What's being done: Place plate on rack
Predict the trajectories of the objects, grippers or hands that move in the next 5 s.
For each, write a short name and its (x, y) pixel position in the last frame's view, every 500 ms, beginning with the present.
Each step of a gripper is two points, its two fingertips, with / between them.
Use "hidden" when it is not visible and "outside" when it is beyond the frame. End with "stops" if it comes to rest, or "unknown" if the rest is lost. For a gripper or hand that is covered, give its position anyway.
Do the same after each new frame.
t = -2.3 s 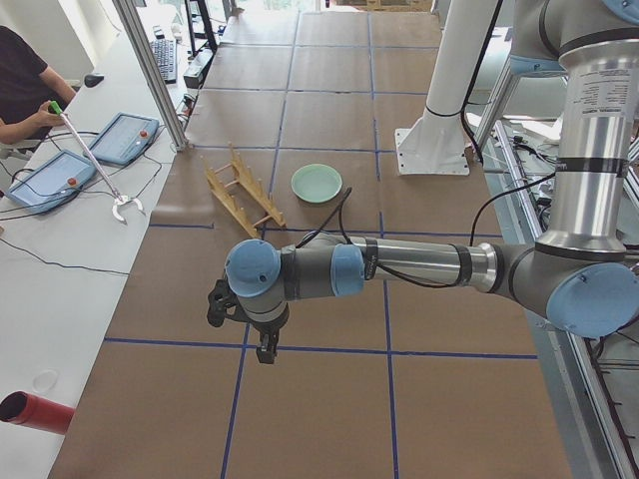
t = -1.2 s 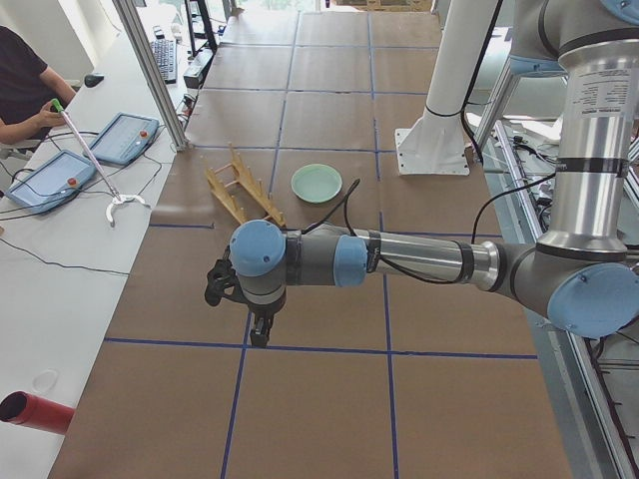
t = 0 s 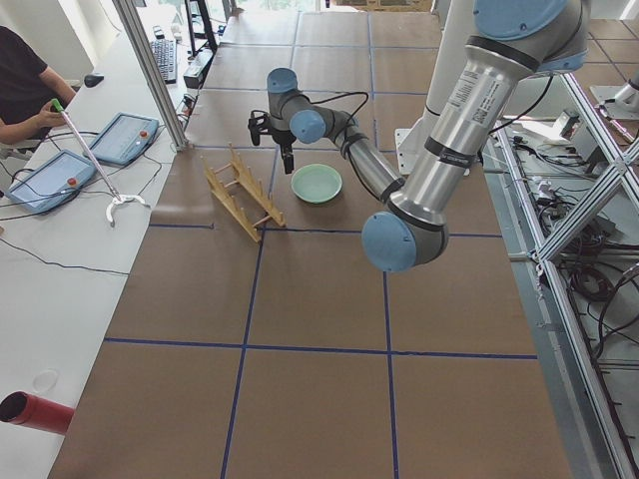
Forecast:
light green plate: (316, 184) (316, 184) (316, 184) (316, 184) (316, 184) (310, 175) (287, 143) (249, 120) (227, 129) (212, 140) (213, 143)
robot gripper: (289, 174)/(290, 169) (301, 169)/(301, 164) (310, 167)/(310, 162) (313, 169)/(313, 165) (316, 172)/(316, 168) (309, 157)/(309, 155) (287, 122)/(287, 119) (252, 121)/(253, 118) (234, 136)/(234, 133) (220, 150)/(220, 147) (215, 149)/(215, 146)

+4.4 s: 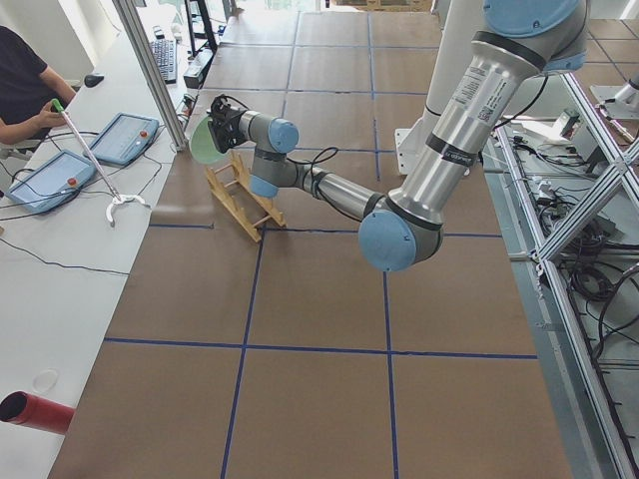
light green plate: (212, 140) (213, 142) (212, 144) (212, 146) (215, 152) (220, 160) stops
robot gripper: (222, 151)/(222, 148) (216, 149)/(216, 146) (214, 148)/(214, 145) (211, 148)/(211, 145) (214, 153)/(213, 150) (218, 159)/(217, 156) (215, 154)/(214, 149) (215, 153)/(213, 147) (222, 187)/(221, 181) (213, 267)/(214, 261) (221, 314)/(224, 307)

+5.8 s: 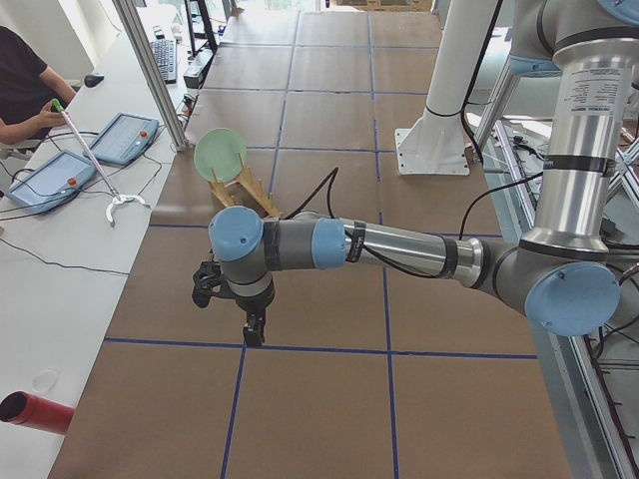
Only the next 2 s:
robot gripper: (253, 346)/(256, 339) (252, 349)/(255, 342) (251, 352)/(254, 345) (253, 358)/(256, 351) (256, 363)/(259, 356)

